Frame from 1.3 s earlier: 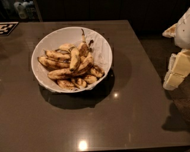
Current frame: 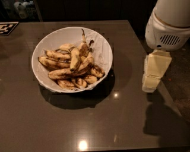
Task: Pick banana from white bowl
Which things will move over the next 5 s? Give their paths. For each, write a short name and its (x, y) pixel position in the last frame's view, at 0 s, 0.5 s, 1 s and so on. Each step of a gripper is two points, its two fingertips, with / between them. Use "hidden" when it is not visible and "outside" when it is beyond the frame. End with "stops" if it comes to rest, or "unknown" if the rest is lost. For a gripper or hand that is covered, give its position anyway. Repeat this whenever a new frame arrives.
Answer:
robot gripper: (148, 91)/(147, 37) (137, 85)/(139, 33) (126, 79)/(131, 28) (118, 74)/(125, 25) (111, 72)/(120, 23) (91, 75)/(105, 24) (68, 79)/(88, 24) (59, 71)/(90, 22) (52, 60)/(93, 19) (47, 57)/(86, 24) (48, 57)/(82, 32)

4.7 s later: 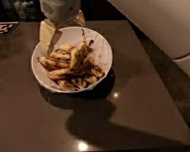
curved yellow banana: (73, 54) (73, 54) (73, 54) (73, 54) (73, 54) (73, 54) (73, 54) (72, 53) (72, 51) (78, 46) (85, 42)
robot gripper: (45, 56)/(83, 26) (49, 57)/(82, 34) (54, 58)/(84, 38) (58, 58)/(85, 41) (60, 58)/(84, 42) (64, 58)/(83, 46) (67, 57)/(80, 48) (69, 56)/(78, 49) (69, 53)/(77, 47) (75, 47)/(82, 41) (81, 42)/(89, 35)

